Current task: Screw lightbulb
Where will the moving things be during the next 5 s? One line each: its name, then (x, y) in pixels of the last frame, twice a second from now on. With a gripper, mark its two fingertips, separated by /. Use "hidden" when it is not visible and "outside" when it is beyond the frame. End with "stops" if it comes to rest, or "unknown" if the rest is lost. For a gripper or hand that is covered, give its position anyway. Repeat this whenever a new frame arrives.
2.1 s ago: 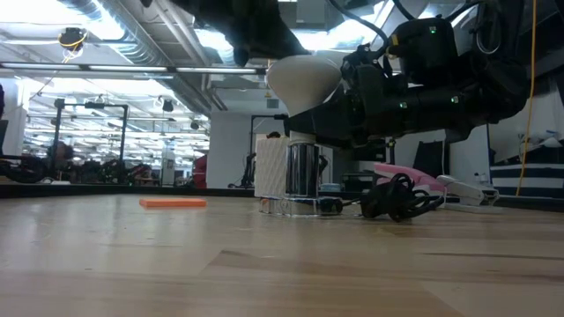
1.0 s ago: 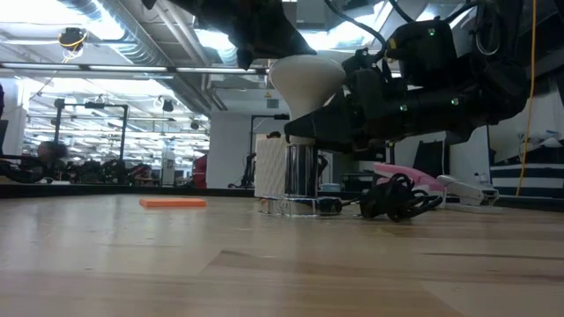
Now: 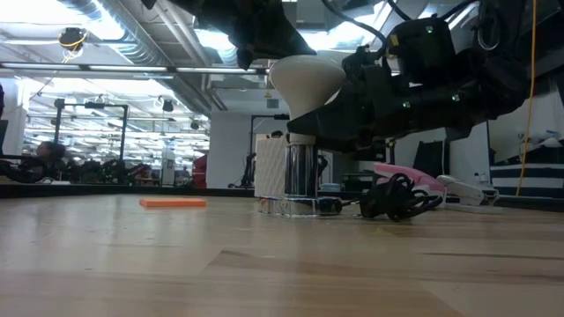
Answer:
robot's right gripper: (289, 126)/(288, 138) (299, 133)/(296, 144) (341, 126)/(333, 140) (354, 128)/(345, 142) (377, 115)/(365, 129) (354, 130)/(353, 132) (360, 73)/(359, 74) (338, 47)/(338, 47) (327, 48)/(327, 48) (322, 64)/(322, 64) (322, 67)/(322, 67)

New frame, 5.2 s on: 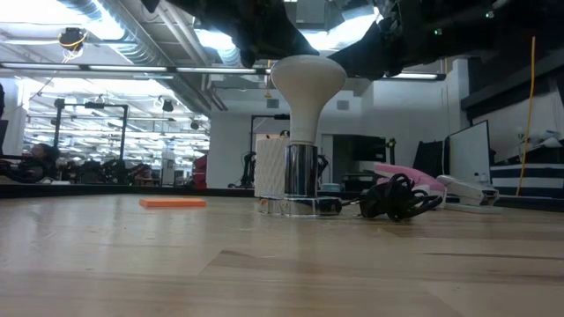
robot's left gripper: (316, 60)/(316, 60) (318, 55)/(318, 55) (317, 36)/(317, 36) (291, 35)/(291, 35) (280, 58)/(280, 58) (273, 68)/(273, 68) (272, 74)/(272, 73) (272, 80)/(273, 80) (280, 52)/(280, 52) (287, 51)/(287, 51) (298, 60)/(298, 60)

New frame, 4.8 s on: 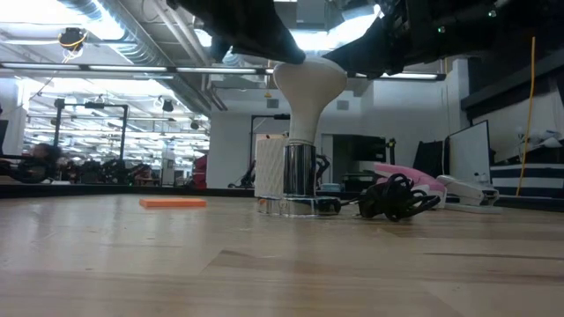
robot's left gripper: (301, 59)/(301, 59) (295, 62)/(295, 62) (281, 77)/(281, 77) (278, 76)/(278, 76) (277, 48)/(277, 48) (309, 43)/(309, 43) (304, 60)/(304, 60) (299, 62)/(299, 62) (294, 64)/(294, 64) (289, 70)/(289, 70) (286, 72)/(286, 72)
robot's right gripper: (322, 66)/(322, 66) (322, 66)/(322, 66) (323, 62)/(323, 62) (324, 60)/(323, 61) (323, 60)/(323, 61) (323, 60)/(323, 61) (323, 60)/(323, 61) (321, 60)/(321, 60) (322, 66)/(322, 66) (325, 77)/(325, 77) (325, 74)/(325, 74)

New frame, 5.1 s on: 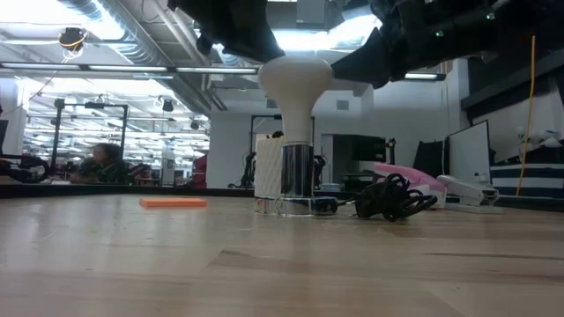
robot's left gripper: (284, 73)/(284, 73) (289, 71)/(289, 71) (292, 69)/(292, 69) (293, 69)/(293, 69) (293, 69)/(293, 69) (293, 68)/(293, 68) (300, 47)/(300, 47) (286, 22)/(286, 22) (277, 51)/(277, 51) (276, 57)/(276, 57) (262, 77)/(262, 77)
robot's right gripper: (325, 73)/(325, 73) (327, 68)/(327, 68) (333, 64)/(332, 64) (328, 30)/(328, 30) (308, 48)/(308, 49) (308, 65)/(308, 66) stops

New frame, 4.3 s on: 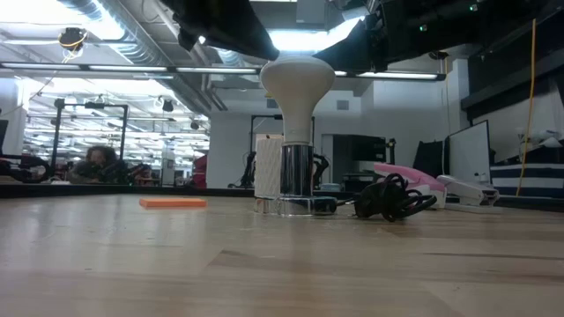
robot's left gripper: (275, 54)/(275, 54) (269, 71)/(269, 71) (260, 79)/(260, 79) (259, 63)/(259, 63) (265, 48)/(265, 48) (283, 64)/(283, 64) (270, 77)/(270, 77) (269, 93)/(269, 93) (258, 87)/(258, 87) (275, 50)/(275, 50) (304, 56)/(304, 56)

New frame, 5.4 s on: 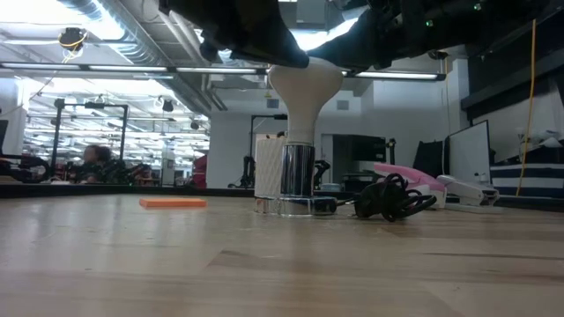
robot's left gripper: (305, 61)/(305, 61) (288, 61)/(288, 61) (268, 77)/(269, 77) (267, 54)/(267, 54) (293, 58)/(293, 58) (290, 64)/(290, 64) (274, 73)/(274, 73) (272, 70)/(272, 70) (272, 70)/(272, 70) (272, 69)/(272, 69) (267, 61)/(267, 61)
robot's right gripper: (309, 63)/(309, 64) (309, 63)/(309, 64) (310, 62)/(310, 62) (309, 61)/(309, 62) (308, 58)/(308, 58) (308, 60)/(308, 60) (309, 60)/(309, 60) (307, 57)/(307, 58) (306, 54)/(306, 54) (304, 48)/(304, 48) (327, 45)/(328, 45)

